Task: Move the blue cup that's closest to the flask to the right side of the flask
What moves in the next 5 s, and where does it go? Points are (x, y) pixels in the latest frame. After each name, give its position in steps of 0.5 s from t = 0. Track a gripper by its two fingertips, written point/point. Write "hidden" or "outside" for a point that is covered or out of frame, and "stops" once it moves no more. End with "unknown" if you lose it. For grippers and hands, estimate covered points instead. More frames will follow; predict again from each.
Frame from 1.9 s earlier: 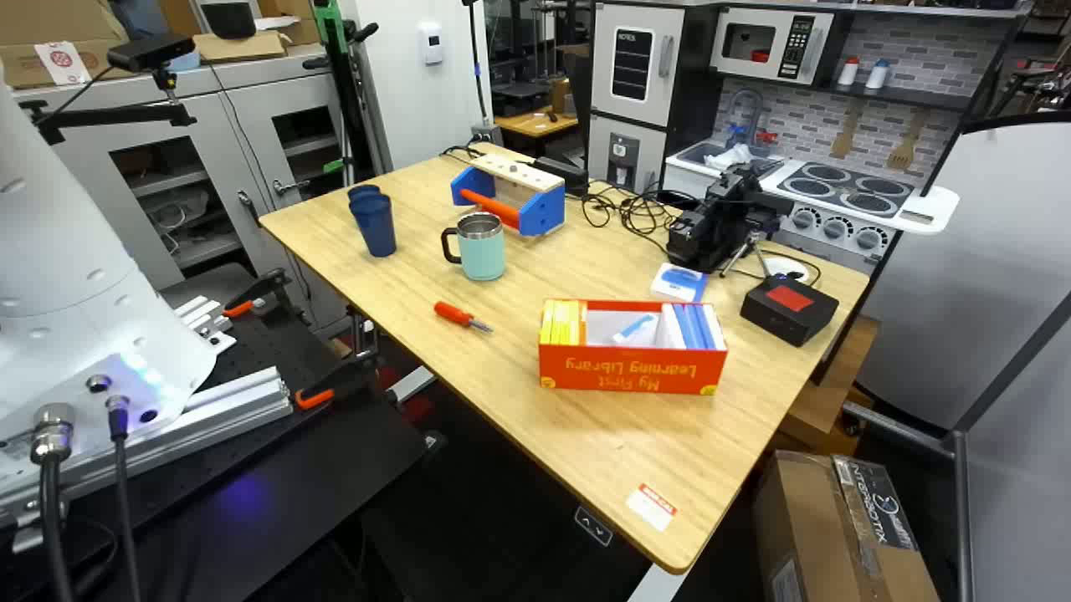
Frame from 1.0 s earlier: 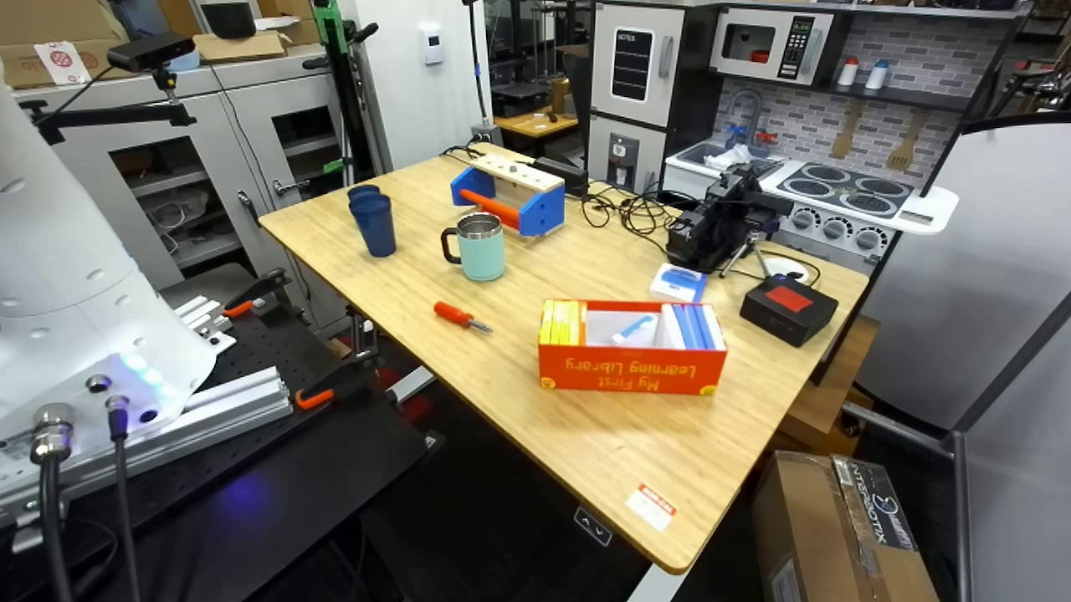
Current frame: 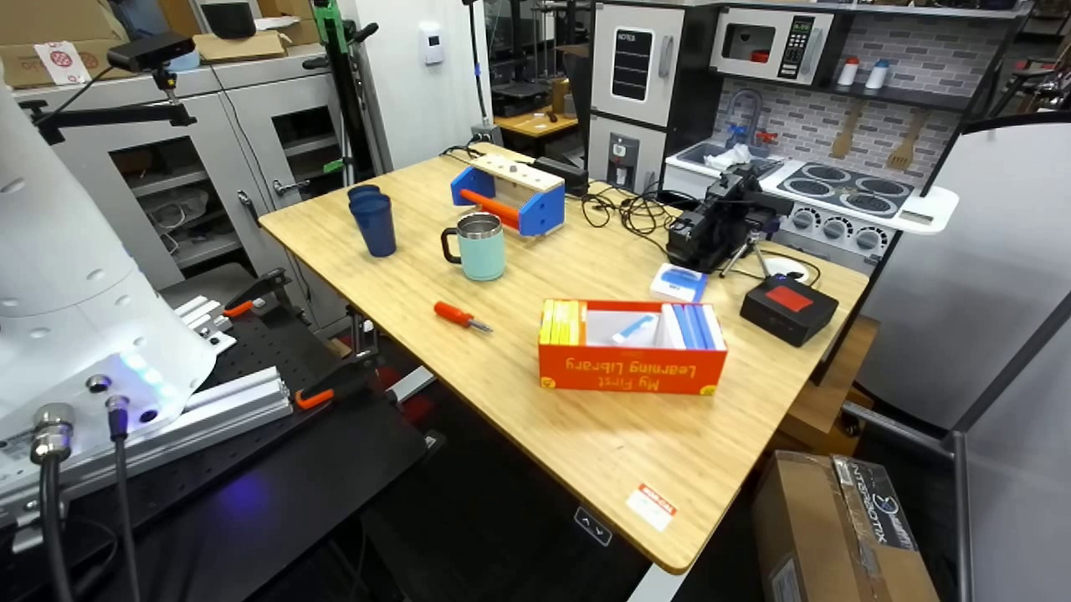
gripper: outside (548, 27)/(496, 29) (525, 31)/(477, 30) (495, 55)/(448, 51) (495, 53)/(448, 50) (497, 68)/(449, 65) (540, 85)/(496, 98) (520, 99)/(486, 116) (483, 116)/(457, 134) (460, 143)/(437, 156) (473, 143)/(449, 152)

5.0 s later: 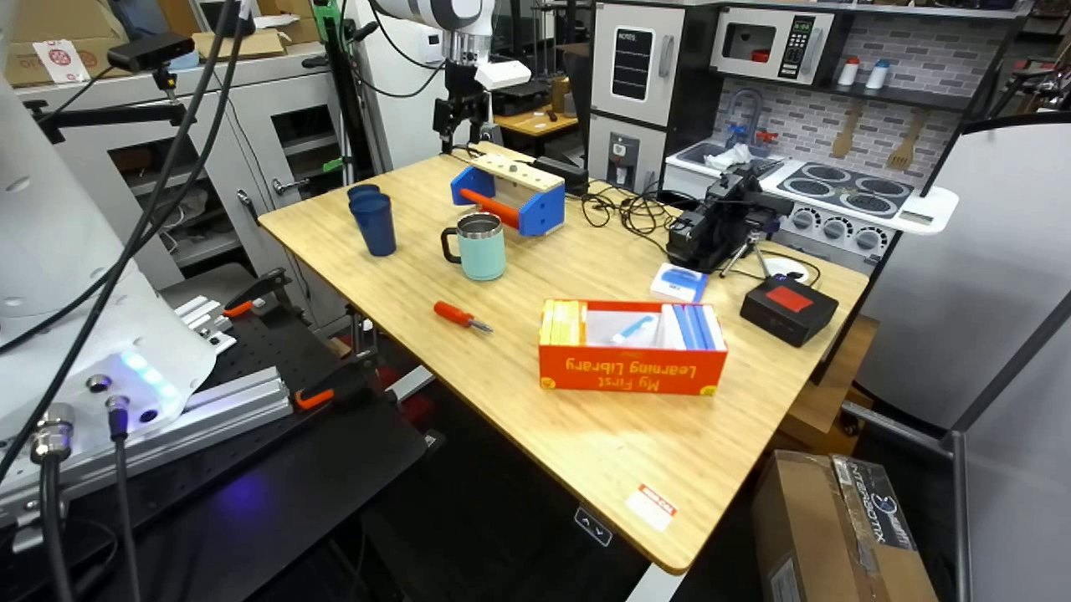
tall dark blue cup: (375, 226) (375, 226) (375, 226) (375, 226) (375, 226) (375, 226) (375, 226) (313, 223) (160, 214) (381, 222) (376, 238)
gripper: (473, 143)/(449, 152) (464, 141)/(442, 150) (464, 137)/(441, 146) (436, 154)/(409, 162) (421, 174)/(390, 180) (407, 172)/(374, 174) (392, 193)/(358, 194) (400, 213)/(371, 217) (399, 219)/(388, 221) (398, 212)/(396, 212) (400, 223)/(398, 223)

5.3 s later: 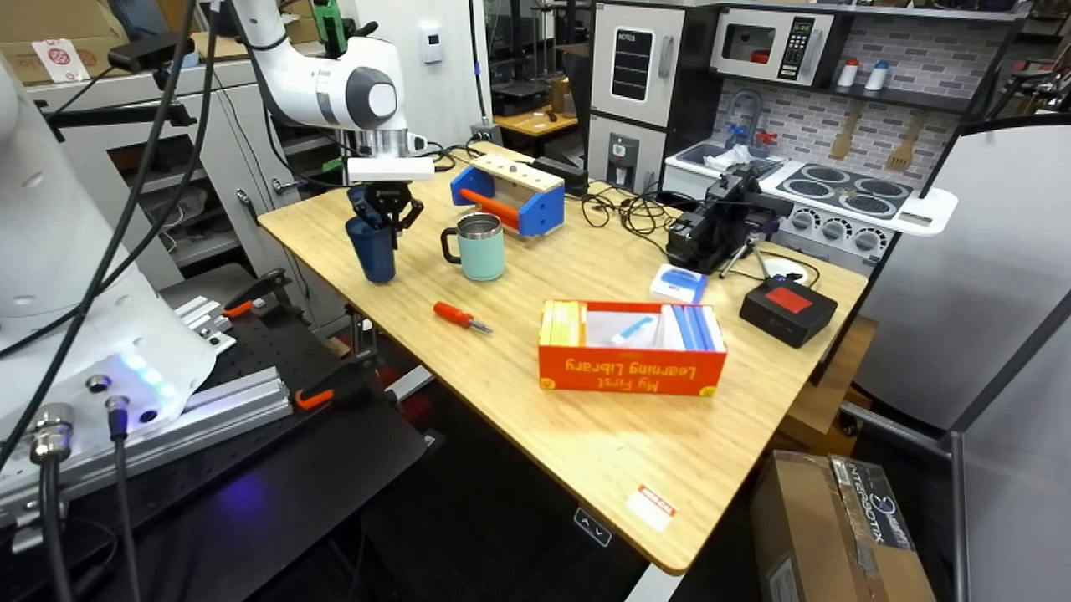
tall dark blue cup: (373, 249) (342, 263) (350, 249) (360, 233) (368, 221) (370, 221) (405, 229) (449, 240) (494, 232) (510, 244) (521, 259)
gripper: (394, 246)/(392, 246) (365, 264)/(363, 264) (403, 240)/(401, 240) (399, 232)/(398, 232) (386, 227)/(384, 226) (387, 227)/(386, 227) (416, 235)/(415, 234) (454, 252)/(454, 251) (490, 245)/(490, 244) (511, 268)/(511, 267) (521, 288)/(522, 286)

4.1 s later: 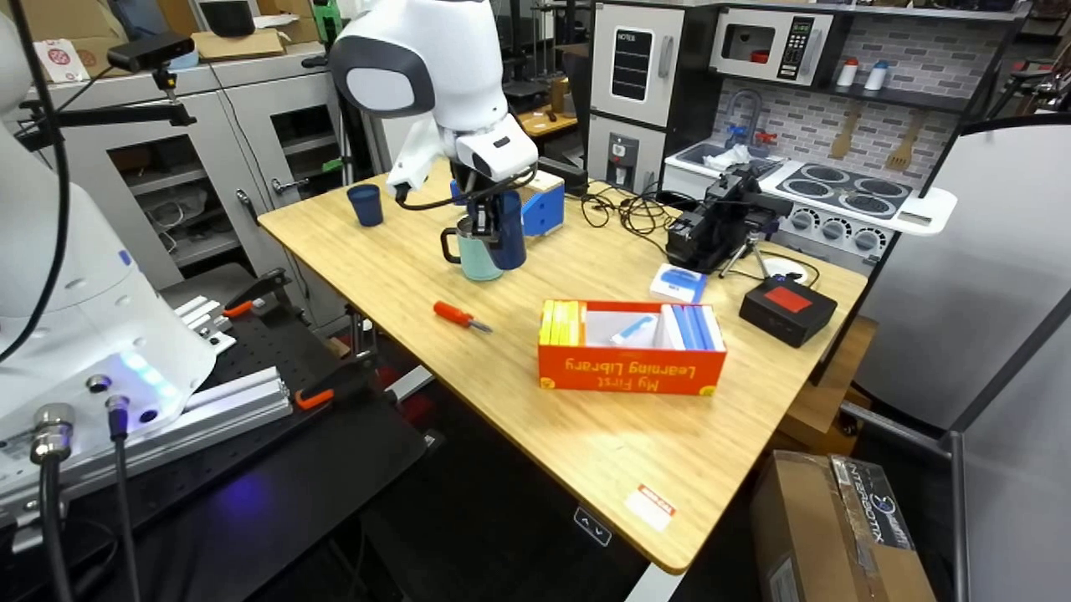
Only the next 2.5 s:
tall dark blue cup: (500, 231) (511, 246) (522, 262) (532, 276) stops
gripper: (496, 247)/(497, 246) (512, 271)/(512, 270) (523, 288)/(524, 287) (523, 296)/(529, 278) (514, 286)/(525, 251) (479, 269)/(492, 233)

